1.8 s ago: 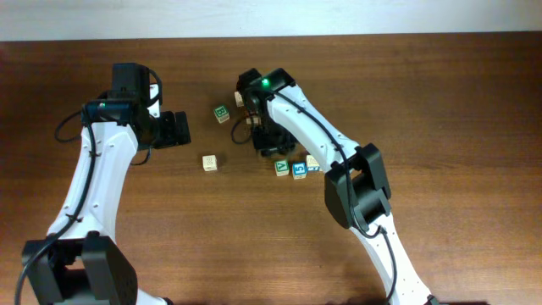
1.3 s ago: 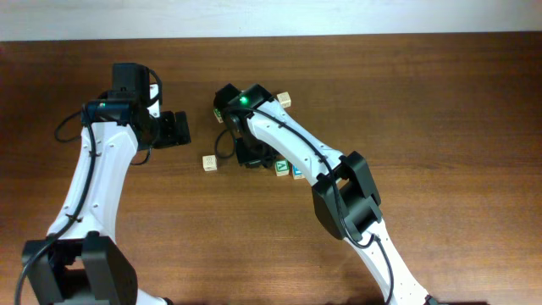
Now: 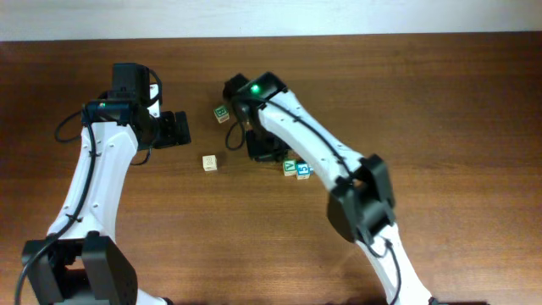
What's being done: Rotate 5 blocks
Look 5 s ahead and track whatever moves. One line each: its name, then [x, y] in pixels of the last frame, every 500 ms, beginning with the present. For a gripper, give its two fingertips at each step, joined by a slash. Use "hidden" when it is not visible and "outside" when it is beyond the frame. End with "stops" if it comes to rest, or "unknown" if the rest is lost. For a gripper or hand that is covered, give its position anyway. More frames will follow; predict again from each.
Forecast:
robot's right gripper: [274, 159]/[278, 158] [292, 182]/[296, 181] [302, 188]/[306, 187] [299, 181]/[303, 181] [299, 179]/[302, 179] [302, 175]/[306, 175] [290, 168]/[293, 168] [268, 168]/[273, 167] [274, 165]/[279, 164] [277, 163]/[283, 162] [261, 142]/[269, 140]

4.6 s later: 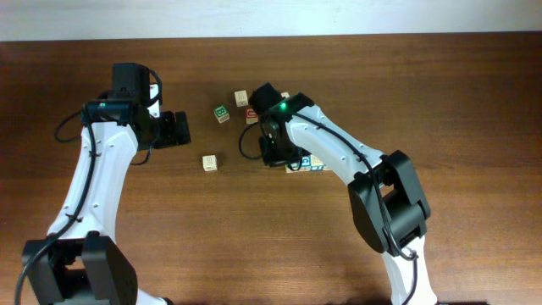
plain wooden block: [210, 163] [210, 163] [210, 163] [210, 163] [210, 163] [216, 165] [231, 167] [259, 163] [273, 162] stops
robot's left gripper: [143, 141]/[184, 133] [143, 141]/[184, 133] [143, 141]/[184, 133] [124, 127]/[166, 116] [89, 125]/[131, 104] stops
robot's right gripper: [277, 161]/[283, 160] [254, 140]/[263, 139] [247, 139]/[257, 138] [207, 144]/[224, 142] [197, 158]/[216, 156] [203, 162]/[217, 160] [226, 166]/[236, 165] [257, 162]/[267, 161] [268, 160]/[278, 159] [270, 162]/[284, 160] [265, 150]/[277, 148]

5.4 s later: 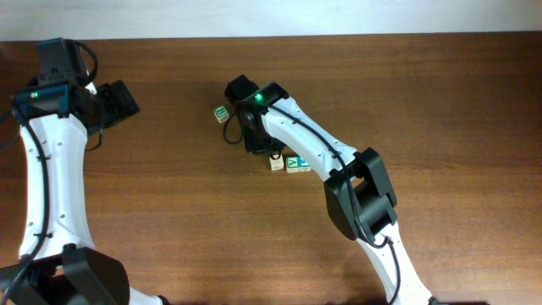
robot's left gripper: [88, 126]/[130, 104] [88, 126]/[130, 104] [88, 126]/[130, 103] [88, 126]/[130, 103] [88, 126]/[130, 103] [88, 126]/[130, 103] [110, 126]/[133, 113] [200, 113]/[200, 113] [249, 138]/[249, 138] [254, 154]/[254, 154] [264, 162]/[264, 162]
robot's right gripper: [266, 148]/[272, 147] [271, 156]/[277, 155] [260, 156]/[267, 154] [264, 165]/[271, 163] [265, 156]/[270, 155] [295, 94]/[304, 94] [457, 104]/[485, 106] [395, 133]/[407, 135] [379, 128]/[386, 129] [371, 145]/[377, 147] [355, 150]/[361, 151]

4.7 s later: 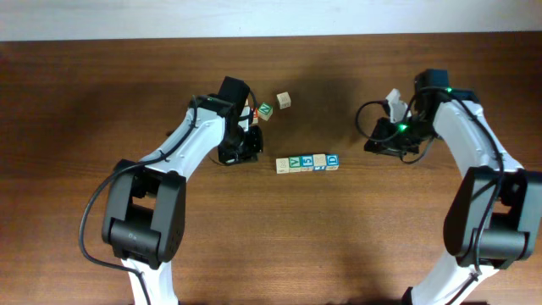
robot's left gripper: [257, 158]/[257, 158] [268, 168]/[268, 168] stops
robot's right gripper: [364, 148]/[370, 149] [350, 153]/[355, 154] [347, 156]/[352, 157] [347, 158]/[352, 159] [347, 158]/[352, 159] [347, 158]/[352, 159] [339, 159]/[343, 159] [339, 162]/[343, 163] [334, 167]/[338, 168] [335, 166]/[340, 166] [333, 161]/[334, 162]

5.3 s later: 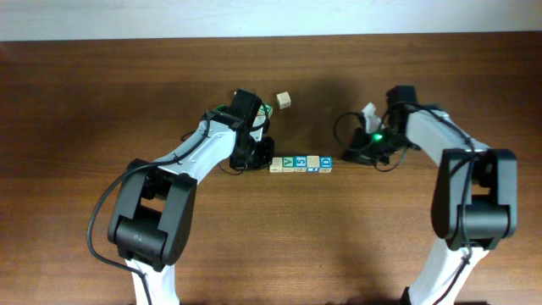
plain wooden block: [276, 164] [276, 164] [275, 164] [274, 164] [273, 163] [272, 163] [263, 163] [258, 163] stops
green V block: [289, 164] [289, 164] [288, 164] [287, 164] [285, 163] [284, 163] [275, 162] [269, 162] [264, 161] [257, 157] [258, 158]
blue 5 block: [301, 164] [301, 164] [300, 164] [299, 164] [297, 163] [296, 164] [288, 162] [281, 160] [277, 159] [266, 152] [263, 154]
wooden block with blue side: [313, 164] [313, 164] [313, 164] [312, 164] [310, 163] [309, 164] [301, 160] [294, 158] [289, 158] [276, 147] [269, 149]
blue D block: [326, 164] [326, 164] [325, 164] [324, 164] [323, 164] [322, 165] [313, 160] [307, 157] [302, 156] [288, 141] [276, 143]
robot's left gripper: [269, 164]/[269, 164] [269, 164]/[269, 164] [269, 161]/[269, 161] [268, 161]/[268, 161] [266, 161]/[266, 161] [266, 161]/[266, 161] [258, 161]/[258, 161] [253, 161]/[253, 161] [248, 161]/[248, 161] [244, 160]/[244, 160] [250, 161]/[250, 161]
robot's right gripper: [343, 157]/[344, 157] [339, 167]/[340, 167] [339, 165]/[339, 166] [332, 164]/[332, 164] [329, 163]/[330, 163] [330, 164]/[330, 165] [320, 160]/[320, 160] [312, 153]/[313, 153] [308, 155]/[308, 155] [292, 138]/[293, 138] [274, 143]/[274, 143]

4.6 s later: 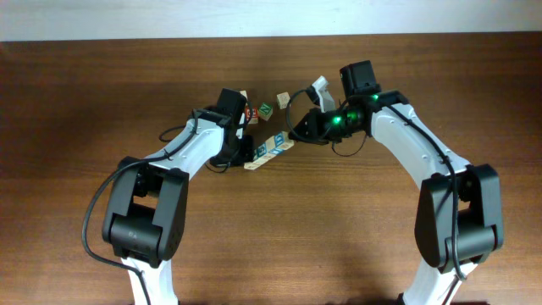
wooden block with blue side: [274, 147] [269, 149] [264, 151] [261, 150] [258, 150] stops
blue D block: [284, 141] [275, 144] [267, 146] [263, 145] [258, 145] stops
robot's right gripper: [289, 138]/[289, 138] [274, 143]/[274, 143] [270, 144]/[270, 144] [267, 141]/[267, 141] [262, 142]/[262, 142] [259, 141]/[259, 141] [257, 140]/[257, 141] [260, 139]/[260, 139] [262, 136]/[262, 136] [256, 138]/[257, 138] [256, 138]/[256, 138]

